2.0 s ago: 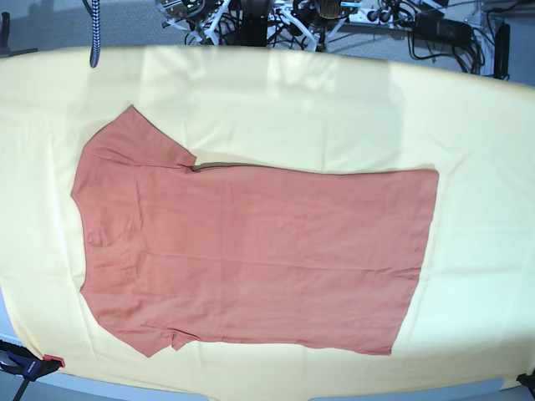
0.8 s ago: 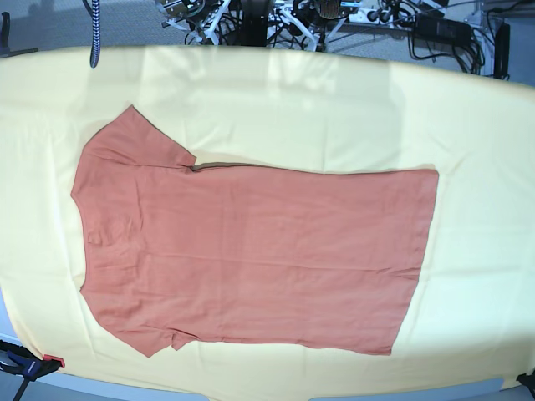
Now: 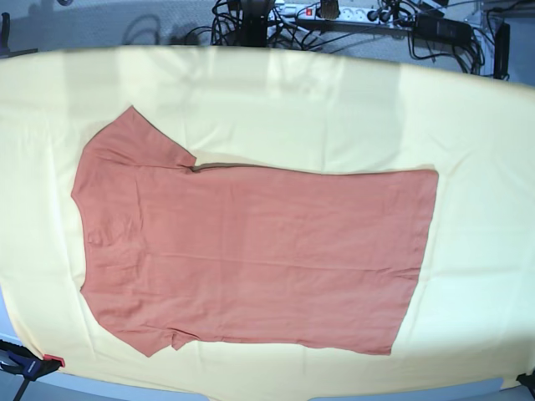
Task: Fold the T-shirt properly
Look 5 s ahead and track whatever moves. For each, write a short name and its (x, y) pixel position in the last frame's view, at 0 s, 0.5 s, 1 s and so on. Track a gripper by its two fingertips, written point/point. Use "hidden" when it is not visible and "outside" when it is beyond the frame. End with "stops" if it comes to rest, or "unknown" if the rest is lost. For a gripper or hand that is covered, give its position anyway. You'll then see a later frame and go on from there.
robot's left gripper: outside outside (394, 28)/(394, 28) (419, 112)/(418, 112) (435, 147)/(435, 147) (407, 184)/(400, 159) (400, 186)/(398, 177) (406, 175)/(406, 173) (406, 175)/(406, 173) (406, 175)/(406, 173) (412, 178)/(412, 176)
robot's right gripper: outside outside outside (125, 69)/(124, 70) (158, 125)/(157, 126) (157, 122)/(140, 139) (152, 116)/(134, 134) (153, 105)/(137, 124) (167, 92)/(152, 113) (162, 97)/(146, 117) (125, 120)/(123, 121)

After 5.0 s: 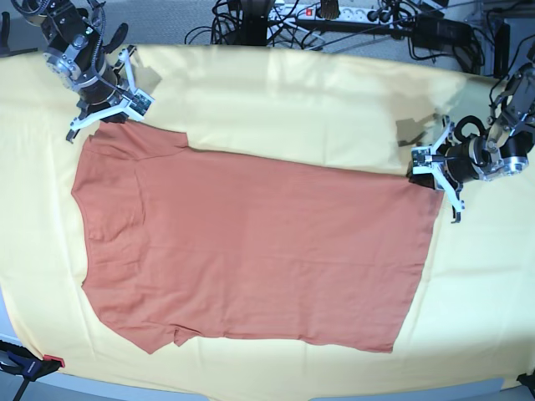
salmon-pink T-shirt: (240, 241) (232, 221) (233, 204) (234, 187) (234, 170) (234, 183) (235, 195) stops
robot's left gripper: (412, 178)/(412, 176) (407, 166)/(407, 164) (404, 99)/(404, 97) (408, 79)/(409, 76) (391, 96)/(392, 94) (393, 162)/(393, 160) (385, 170)/(385, 168) (388, 178)/(388, 176) (411, 197)/(406, 170) (415, 183)/(414, 156) (414, 183)/(413, 155)
robot's right gripper: (125, 120)/(123, 121) (93, 105)/(92, 107) (97, 56)/(96, 58) (82, 50)/(81, 52) (103, 97)/(102, 99) (93, 138)/(92, 140) (97, 159)/(95, 160) (102, 164)/(92, 171) (119, 145)/(106, 166) (93, 101)/(83, 122) (81, 117)/(73, 131)

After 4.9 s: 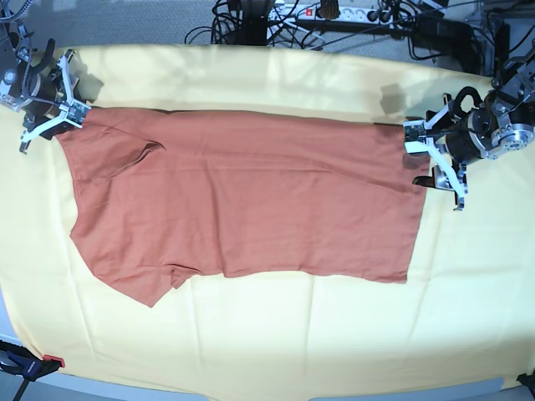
salmon-pink T-shirt: (235, 196) (234, 196) (234, 197) (233, 197) (233, 197) (233, 196) (233, 196) (232, 192) (230, 177) (232, 146) (232, 143)
robot's left gripper: (414, 183)/(413, 155) (405, 144)/(407, 116) (414, 151)/(416, 121) (416, 165)/(417, 134) (414, 164)/(414, 132) (417, 166)/(417, 134) (418, 152)/(418, 150) (426, 144)/(426, 142) (423, 120)/(423, 118) (428, 86)/(429, 84) (427, 102)/(431, 75)
robot's right gripper: (83, 111)/(72, 131) (73, 127)/(72, 129) (75, 121)/(66, 132) (75, 121)/(66, 132) (75, 121)/(66, 132) (75, 121)/(66, 132) (71, 125)/(69, 127) (65, 106)/(64, 108) (59, 92)/(58, 95) (51, 66)/(50, 69) (56, 49)/(48, 75)

